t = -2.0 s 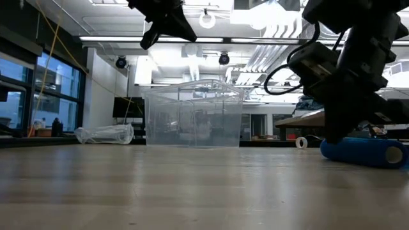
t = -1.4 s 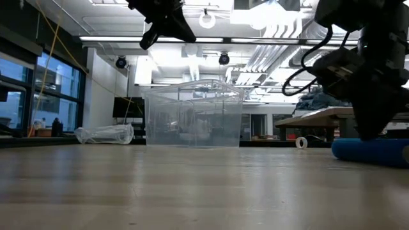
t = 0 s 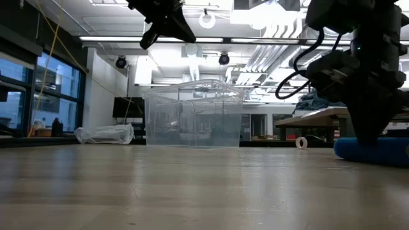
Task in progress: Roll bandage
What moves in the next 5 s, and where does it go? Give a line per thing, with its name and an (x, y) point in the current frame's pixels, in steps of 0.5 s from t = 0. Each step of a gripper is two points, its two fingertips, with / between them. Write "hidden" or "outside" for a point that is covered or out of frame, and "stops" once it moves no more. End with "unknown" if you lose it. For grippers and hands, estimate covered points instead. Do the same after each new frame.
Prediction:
blue bandage roll: (381, 152) (394, 151) (399, 150) (398, 150) (398, 150) (398, 150) (398, 150) (400, 150) stops
robot's right gripper: (364, 144)/(364, 144) (400, 135)/(400, 135) outside outside outside outside outside outside outside (360, 133)/(360, 133) (381, 147)/(381, 147)

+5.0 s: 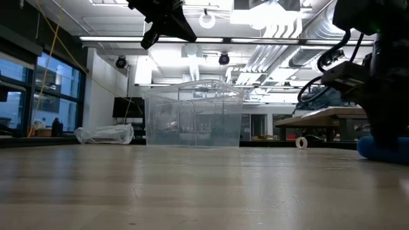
robot's left gripper: (195, 41)/(195, 41) (195, 41)/(195, 41) (195, 41)/(195, 41) (195, 41)/(195, 41) (195, 41)/(195, 41) (195, 42)/(195, 42) (196, 45)/(196, 45) (200, 48)/(200, 48) (208, 52)/(208, 52) stops
robot's right gripper: (381, 147)/(381, 147) outside outside (395, 137)/(395, 137) outside outside (398, 133)/(398, 133) outside outside outside (383, 110)/(395, 112)

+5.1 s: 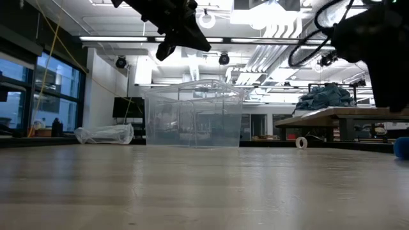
robot's right gripper: (382, 106)/(393, 110) outside outside outside outside outside outside outside outside outside outside

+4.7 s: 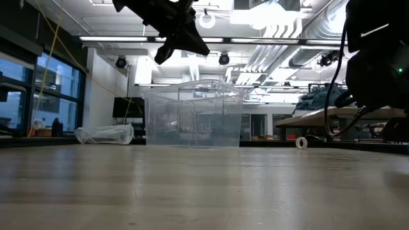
blue bandage roll: hidden hidden (408, 147) (401, 120) (360, 73) (332, 66) (325, 66) (322, 68) (319, 69) (319, 70) (285, 38)
clear plastic bag: (105, 134) (105, 134) (105, 134) (105, 134) (105, 134) (105, 134) (105, 134) (105, 134) (104, 135) (106, 133) (138, 95)
robot's left gripper: (208, 53)/(208, 53) (208, 53)/(208, 53) (208, 51)/(208, 51) (201, 15)/(201, 15) (162, 11)/(162, 11) (153, 42)/(153, 42) (140, 93)/(150, 90) (124, 117)/(136, 117) (120, 126)/(132, 127) (124, 129)/(125, 129) (142, 82)/(142, 82)
robot's right gripper: outside outside outside outside (360, 70)/(360, 70) (331, 65)/(331, 66) (328, 67)/(328, 67) (324, 68)/(324, 69) (319, 70)/(320, 70) (321, 70)/(321, 70) (290, 44)/(290, 44)

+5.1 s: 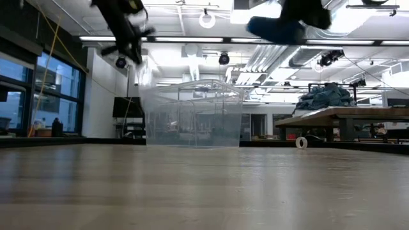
blue bandage roll: (276, 30) hidden hidden hidden hidden hidden hidden (248, 1) hidden (233, 3) hidden
clear plastic bag: (146, 86) (212, 26) (244, 14) (248, 6) (242, 10) (232, 15) (223, 21) (214, 27) (225, 10) (227, 3) hidden
robot's left gripper: (143, 68)/(143, 68) (193, 8)/(193, 8) outside outside outside outside outside outside outside outside outside
robot's right gripper: (279, 32)/(279, 33) outside outside outside outside outside outside outside outside outside outside

